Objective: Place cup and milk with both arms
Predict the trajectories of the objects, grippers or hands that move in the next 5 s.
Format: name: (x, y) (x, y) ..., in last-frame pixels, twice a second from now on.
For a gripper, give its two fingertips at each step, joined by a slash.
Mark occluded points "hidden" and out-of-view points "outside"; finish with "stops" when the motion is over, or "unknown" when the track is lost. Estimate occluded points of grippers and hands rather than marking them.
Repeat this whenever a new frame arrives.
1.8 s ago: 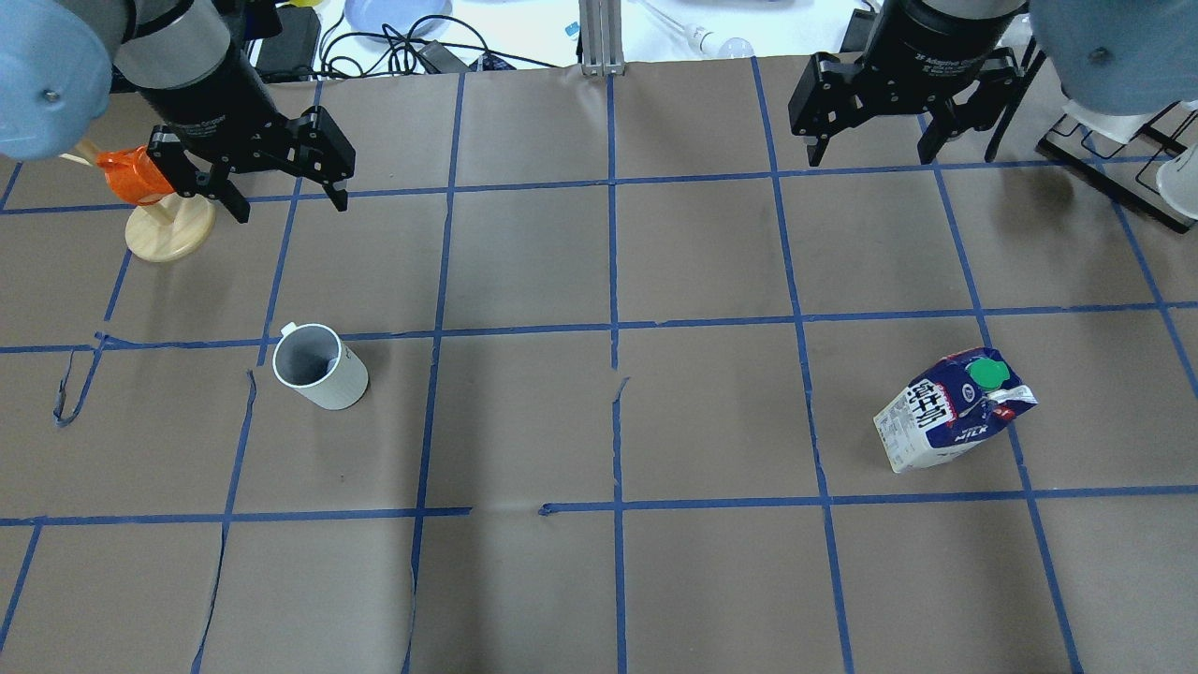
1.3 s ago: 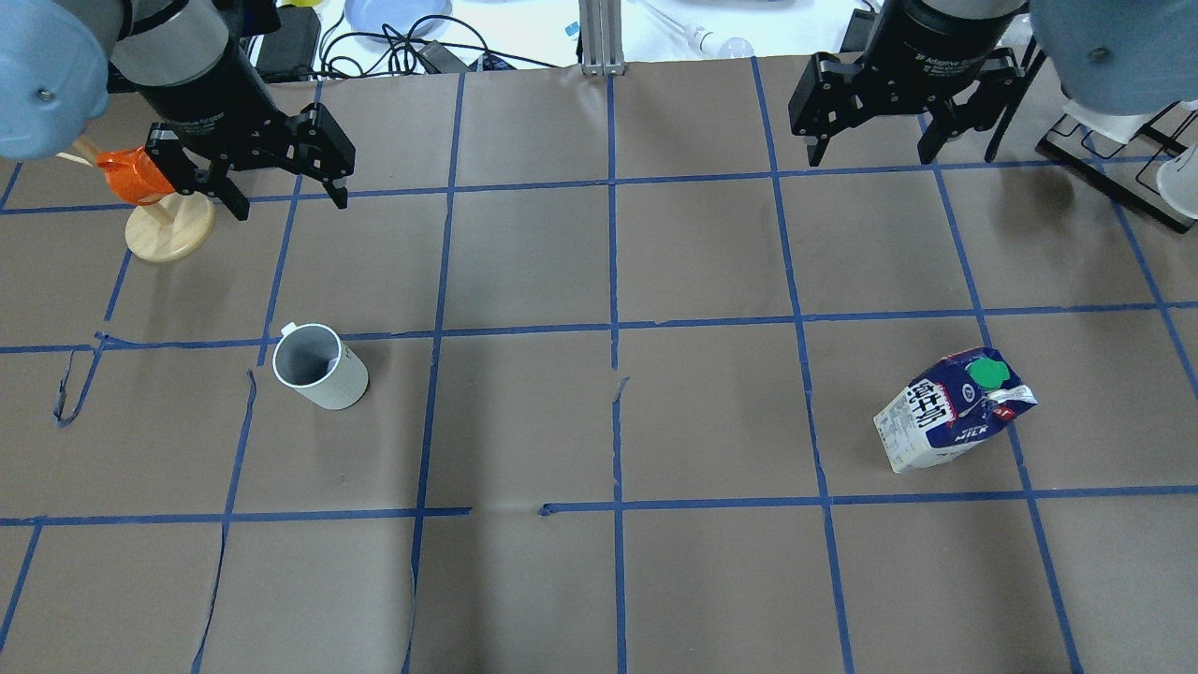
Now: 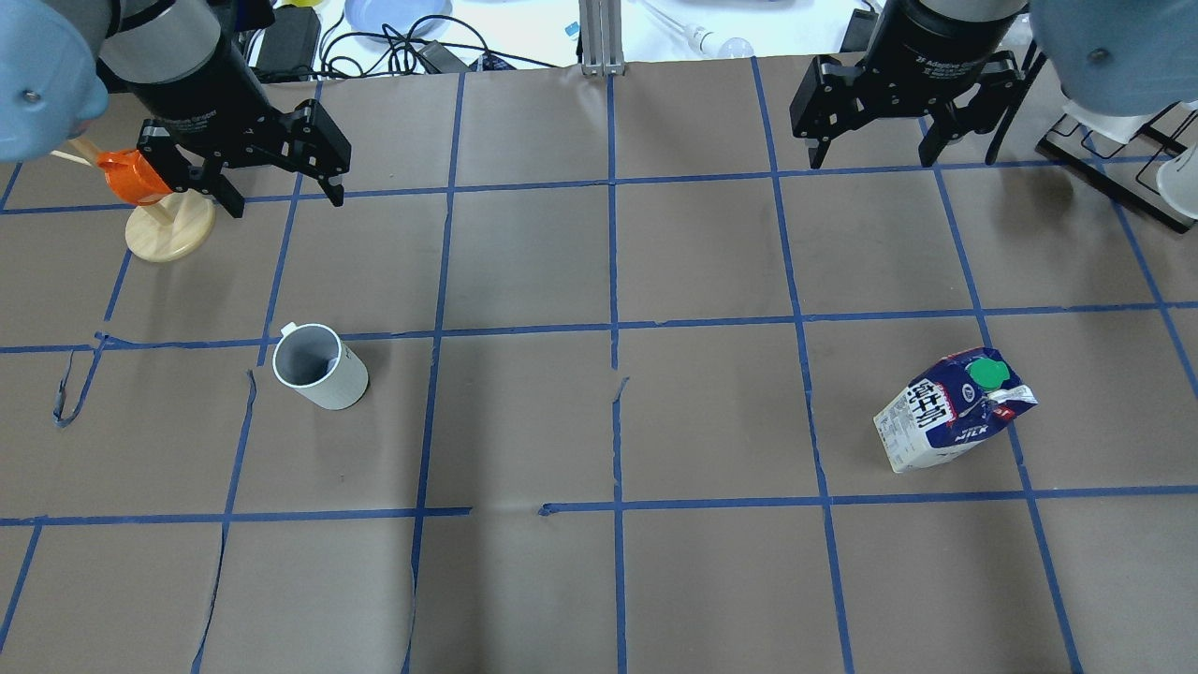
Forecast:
white mug: (320, 367) (320, 367) (320, 367) (320, 367) (320, 367) (320, 367) (320, 367) (320, 362) (322, 343) (371, 280) (427, 211)
robot's left gripper: (245, 211)/(336, 199) (239, 216)/(332, 204) (217, 209)/(307, 194) (183, 280)/(264, 254) (216, 355)/(291, 328) (236, 372)/(307, 346) (248, 381)/(317, 355) (269, 382)/(314, 365) (289, 362)/(292, 361) (308, 279)/(311, 277) (398, 224)/(400, 221)

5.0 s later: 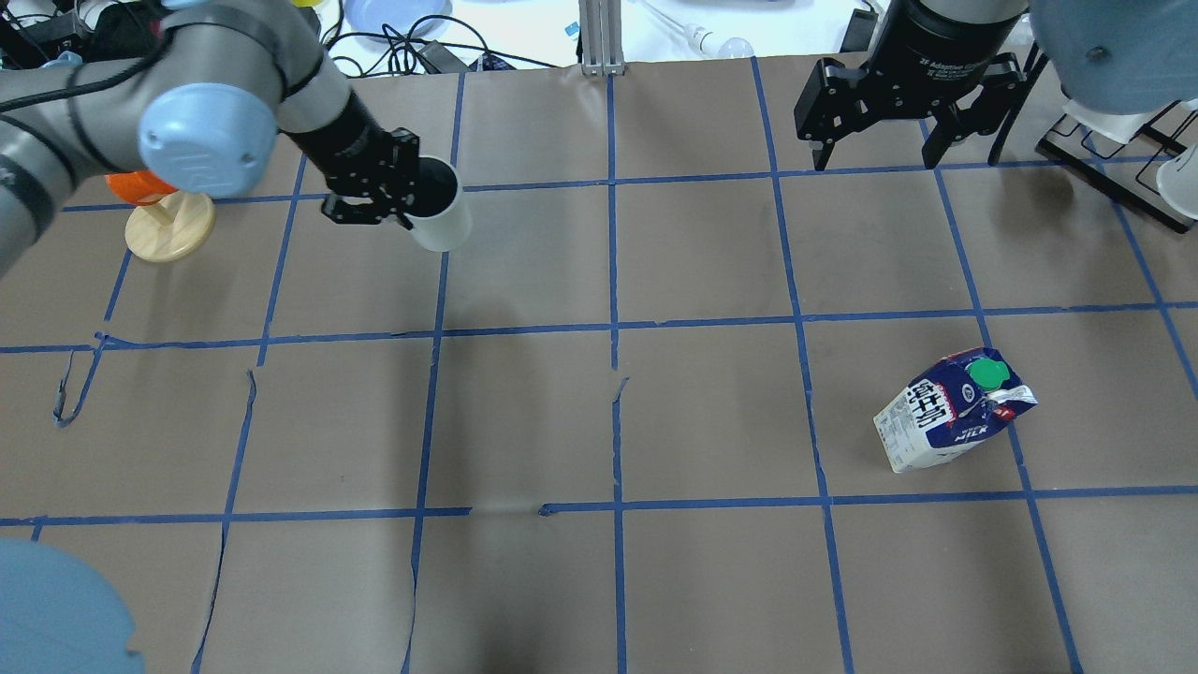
white mug: (432, 204) (534, 219) (572, 228) (595, 235) stops
blue and white milk carton: (951, 410) (951, 410) (951, 410) (951, 410) (951, 410) (951, 410) (951, 410) (953, 407) (943, 370) (891, 302) (781, 260)
robot's left gripper: (409, 224)/(411, 222) (517, 239)/(519, 237) (575, 255)/(576, 252) (588, 253)/(590, 249) (575, 252)/(594, 201) (474, 198)/(518, 143) (317, 152)/(391, 118) (248, 130)/(332, 102) (257, 163)/(342, 139) (262, 174)/(347, 154) (259, 181)/(343, 162)
robot's right gripper: (824, 158)/(925, 159) (824, 158)/(925, 159) (824, 158)/(925, 159) (826, 161)/(927, 162) (886, 196)/(985, 187) (945, 285)/(1035, 271) (946, 384)/(1027, 366) (958, 404)/(1009, 391) (969, 373)/(1003, 365) (914, 265)/(948, 259) (788, 193)/(819, 190)

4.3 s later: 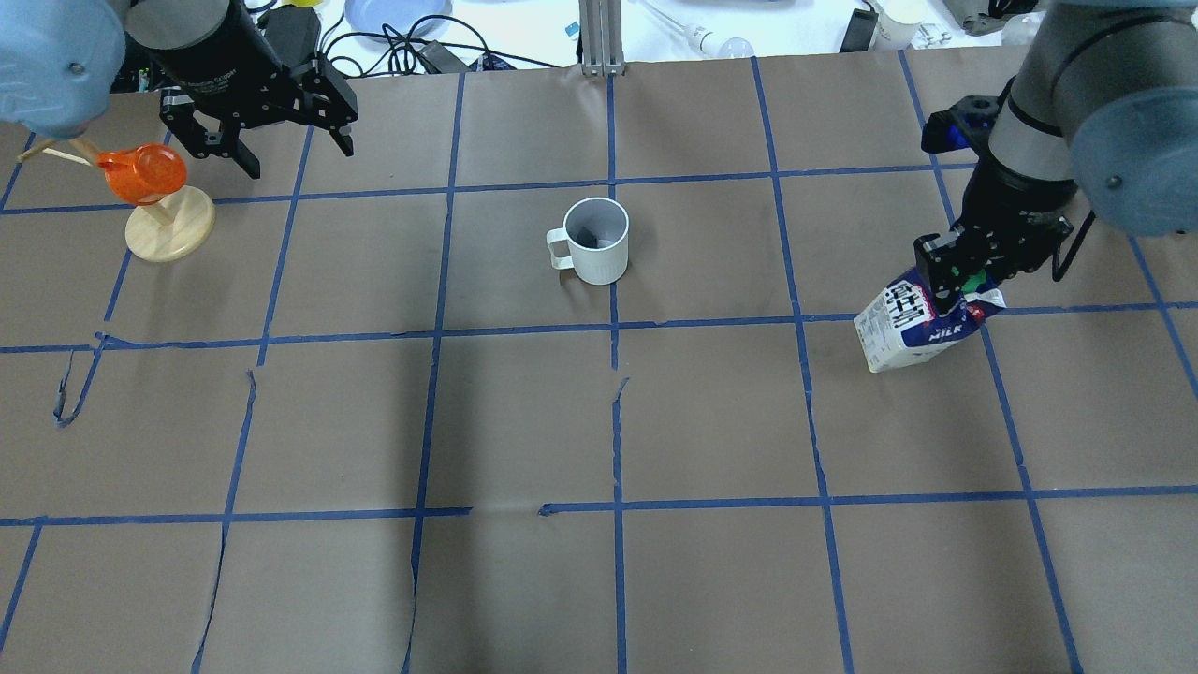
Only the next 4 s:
blue and white milk carton: (925, 315) (815, 273) (708, 232) (677, 239) stops
robot's left gripper: (261, 172)/(346, 150) (259, 179)/(343, 160) (259, 188)/(344, 169) (262, 193)/(346, 173) (256, 193)/(342, 174) (256, 202)/(344, 184) stops
robot's right gripper: (943, 305)/(977, 299) (826, 197)/(857, 192) (710, 213)/(740, 213) (673, 223)/(703, 224) (666, 219)/(706, 220) (663, 176)/(739, 177) (761, 120)/(850, 128) (817, 152)/(917, 160) (824, 175)/(927, 184)

